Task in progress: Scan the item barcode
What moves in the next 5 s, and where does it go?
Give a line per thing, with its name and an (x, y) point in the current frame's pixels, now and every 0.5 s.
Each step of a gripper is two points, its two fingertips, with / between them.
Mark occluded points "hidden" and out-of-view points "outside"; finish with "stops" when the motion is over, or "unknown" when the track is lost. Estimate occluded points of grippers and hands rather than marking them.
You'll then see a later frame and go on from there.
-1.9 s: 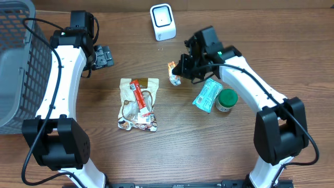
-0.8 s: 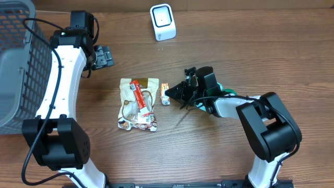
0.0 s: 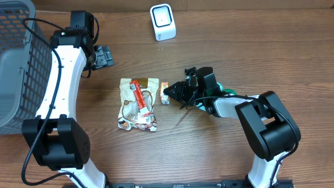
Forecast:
robot's right gripper: (165, 92)/(169, 94) (166, 87)/(171, 90) (176, 84)/(185, 87) (194, 83)/(206, 86) (180, 75)/(190, 78) (159, 87)/(167, 88) (154, 92)/(161, 92) (155, 92)/(164, 92) (158, 92)/(164, 92) (161, 95)/(166, 95) (168, 93)/(174, 93)

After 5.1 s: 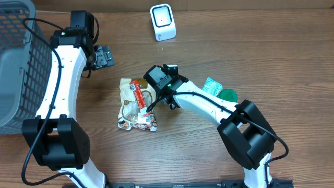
small orange and white packet: hidden hidden hidden (178, 98) (178, 98) (177, 98) (172, 88) (167, 81) (165, 95) stops
robot's right gripper: (168, 93)/(174, 93) (167, 93)/(174, 93) (171, 97)/(176, 96) (171, 94)/(178, 93) (172, 97)/(179, 96) (177, 100)/(177, 100) (169, 84)/(169, 84) (166, 87)/(166, 87) (167, 94)/(167, 94) (165, 93)/(170, 96) (164, 89)/(170, 92)

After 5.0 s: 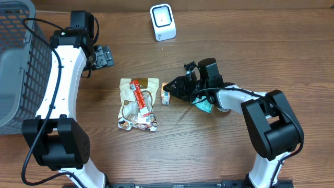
robot's right gripper: (164, 89)/(170, 92) (173, 84)/(181, 89) (173, 74)/(188, 77) (163, 84)/(184, 84) (159, 92)/(178, 92) (163, 96)/(174, 95) (163, 97)/(176, 96) (162, 97)/(177, 95) (169, 78)/(187, 78) (196, 83)/(211, 86) (200, 91)/(216, 95)

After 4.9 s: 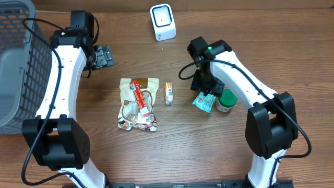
teal packet: (208, 95) (208, 95) (208, 95) (208, 95) (208, 95) (208, 95) (207, 95) (203, 94) (201, 93) stops
robot's right gripper: (199, 91)/(215, 95) (203, 92)/(219, 95) (196, 86)/(219, 92) (204, 91)/(224, 95) (198, 82)/(216, 88) (199, 85)/(217, 92) (199, 90)/(218, 98) (185, 93)/(201, 101) (195, 86)/(211, 94) (198, 77)/(213, 85) (194, 81)/(209, 88)

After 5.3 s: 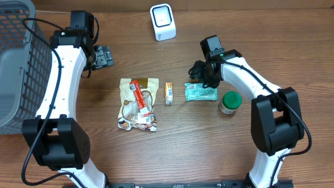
robot's right gripper: (192, 76)/(204, 81) (180, 76)/(192, 79) (179, 75)/(192, 78) (183, 79)/(195, 83) (182, 88)/(195, 92) (198, 87)/(211, 92) (206, 91)/(219, 97) (195, 95)/(208, 100) (200, 95)/(213, 101) (201, 86)/(214, 91) (203, 91)/(218, 95)

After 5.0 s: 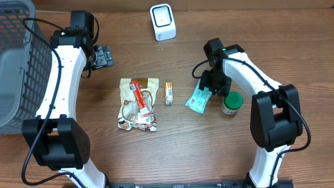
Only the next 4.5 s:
teal packet: (200, 96) (198, 95) (195, 94) (195, 94) (195, 93) (196, 94) (196, 95) (197, 88) (196, 71) (196, 54)
robot's right gripper: (203, 91)/(218, 95) (190, 94)/(204, 100) (184, 92)/(198, 99) (202, 81)/(213, 87) (201, 83)/(214, 86) (202, 91)/(213, 93) (204, 92)/(204, 92) (208, 78)/(208, 79) (208, 52)/(208, 52) (207, 52)/(207, 52)

